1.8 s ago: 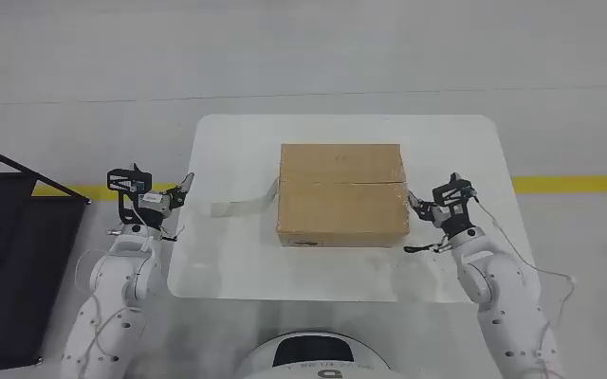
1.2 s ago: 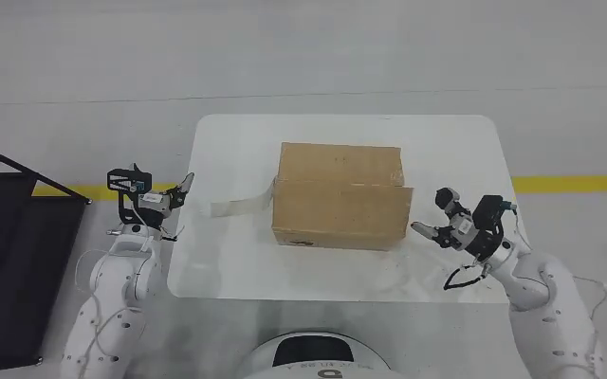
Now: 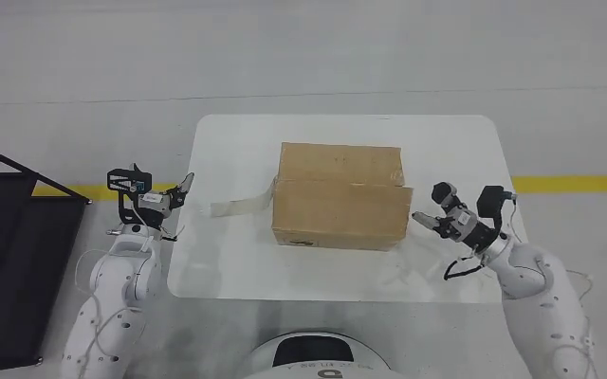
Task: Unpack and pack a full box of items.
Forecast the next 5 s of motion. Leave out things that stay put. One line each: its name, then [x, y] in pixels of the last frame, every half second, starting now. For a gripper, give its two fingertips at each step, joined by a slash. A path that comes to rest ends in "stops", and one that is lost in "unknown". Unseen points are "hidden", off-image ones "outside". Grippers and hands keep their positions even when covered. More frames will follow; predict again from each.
robot's right gripper: [412, 217]/[436, 185] [419, 206]/[453, 182] [394, 200]/[433, 176] [394, 211]/[426, 182] [393, 200]/[428, 175] [391, 214]/[425, 183] [393, 238]/[430, 204] [385, 244]/[419, 210] [379, 240]/[414, 209] [402, 247]/[432, 211] [422, 237]/[453, 205]

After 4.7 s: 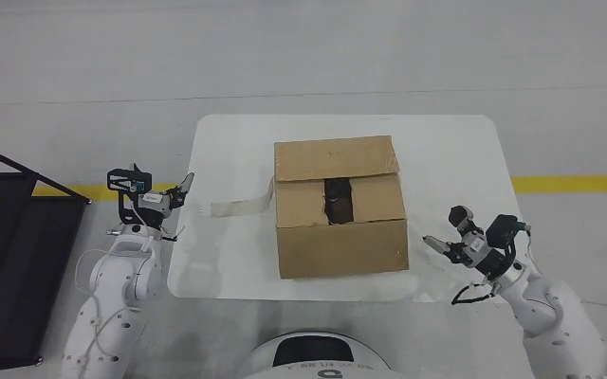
brown cardboard box: [339, 207] [339, 207] [339, 207] [340, 207] [339, 203] [339, 195] stops
robot's right gripper: [422, 241]/[453, 207] [408, 216]/[444, 185] [384, 186]/[428, 164] [382, 167]/[431, 153] [373, 124]/[426, 118] [363, 120]/[413, 116] [368, 151]/[397, 134] [362, 179]/[381, 155] [319, 180]/[340, 174] [305, 181]/[313, 182] [300, 200]/[293, 192]

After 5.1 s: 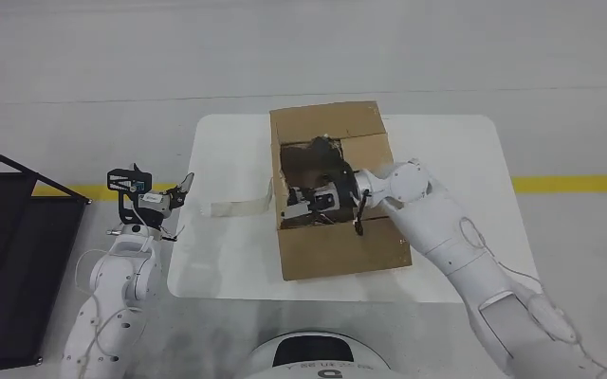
robot's left gripper: [132, 168]/[195, 176] [132, 168]/[195, 176] [137, 164]/[201, 176] [176, 154]/[228, 180] [145, 140]/[205, 154] [190, 146]/[242, 170] [214, 147]/[256, 175] [235, 148]/[273, 179] [204, 140]/[258, 158] [201, 132]/[259, 148] [289, 125]/[333, 159]
robot's right gripper: [285, 215]/[283, 202] [253, 235]/[264, 215] [331, 208]/[323, 175] [422, 206]/[412, 177] [425, 206]/[415, 180] [432, 200]/[423, 179] [397, 199]/[390, 191] [417, 220]/[405, 209] [436, 232]/[421, 215] stops

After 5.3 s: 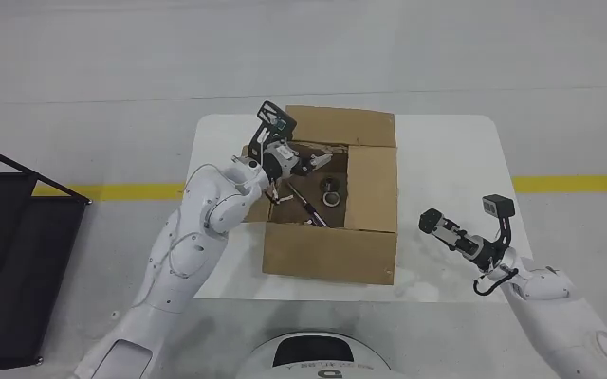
robot's left gripper: [288, 125]/[332, 159] [307, 154]/[342, 187] [313, 163]/[345, 199] [334, 137]/[368, 178] [370, 132]/[403, 178] [391, 139]/[421, 186] [368, 111]/[406, 150] [247, 116]/[296, 138] [194, 126]/[245, 138] stops
robot's right gripper: [436, 232]/[421, 215] [436, 232]/[421, 215] [436, 232]/[421, 215] [436, 232]/[421, 215] [459, 221]/[440, 206] [483, 242]/[452, 202] [437, 212]/[426, 207] [414, 199]/[415, 199] [412, 196]/[415, 192] [363, 194]/[382, 178] [336, 202]/[367, 187]

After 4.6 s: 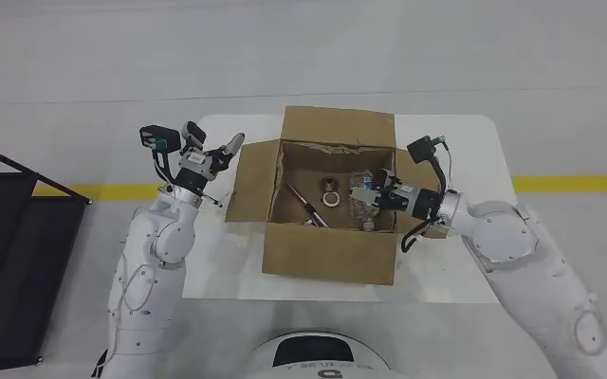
clear plastic water bottle: [364, 198] [364, 198] [364, 198] [364, 198] [359, 198] [350, 197] [348, 197] [344, 196] stops
robot's right gripper: [350, 194]/[373, 178] [326, 201]/[364, 188] [324, 193]/[375, 186] [325, 189]/[375, 182] [323, 190]/[370, 182] [325, 190]/[367, 183] [328, 195]/[360, 189] [328, 191]/[356, 187] [354, 194]/[354, 194] [337, 192]/[368, 190] [333, 193]/[363, 194]

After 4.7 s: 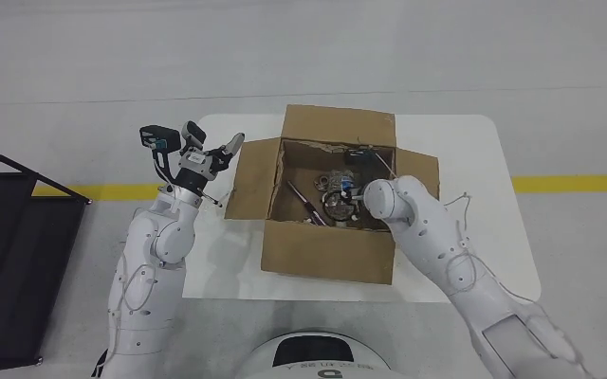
clear plastic water bottle: [340, 196] [340, 195] [353, 187] [374, 173] [443, 185] [482, 206] [481, 214] stops
robot's right gripper: [332, 194]/[365, 193] [333, 195]/[358, 195] [337, 191]/[352, 191] [345, 176]/[360, 174] [439, 178]/[444, 176] [489, 205]/[486, 213] [480, 211]/[481, 224] [482, 208]/[485, 225] [493, 200]/[497, 223] [420, 190]/[440, 191] [346, 190]/[386, 181]

